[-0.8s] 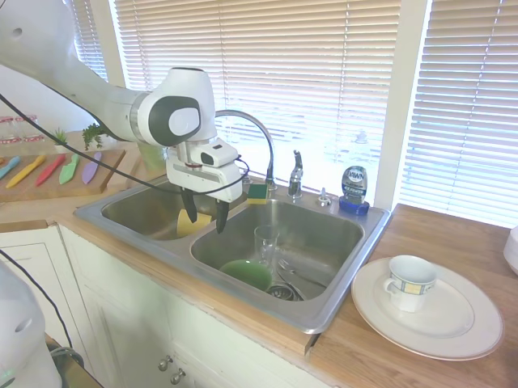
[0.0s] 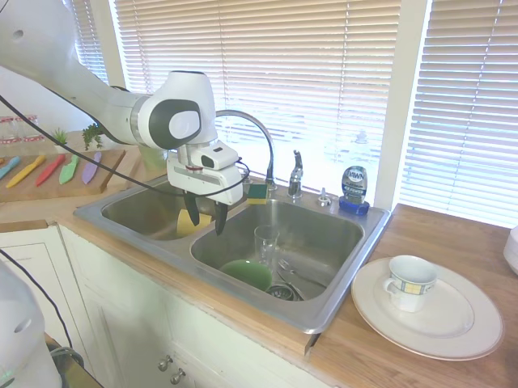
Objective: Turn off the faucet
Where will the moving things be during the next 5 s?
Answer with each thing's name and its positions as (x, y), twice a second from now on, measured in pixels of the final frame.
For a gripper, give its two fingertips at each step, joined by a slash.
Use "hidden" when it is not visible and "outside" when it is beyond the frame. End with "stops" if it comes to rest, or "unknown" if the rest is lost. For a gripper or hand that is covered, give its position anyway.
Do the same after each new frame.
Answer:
gripper: (221, 229)/(198, 219) (218, 227)/(204, 221) (227, 214)/(220, 211) (255, 175)/(255, 175) (281, 142)/(281, 142) (301, 138)/(301, 138) (303, 144)/(303, 144) (300, 148)/(300, 148) (295, 154)/(295, 154) (288, 162)/(288, 162) (277, 171)/(277, 171)

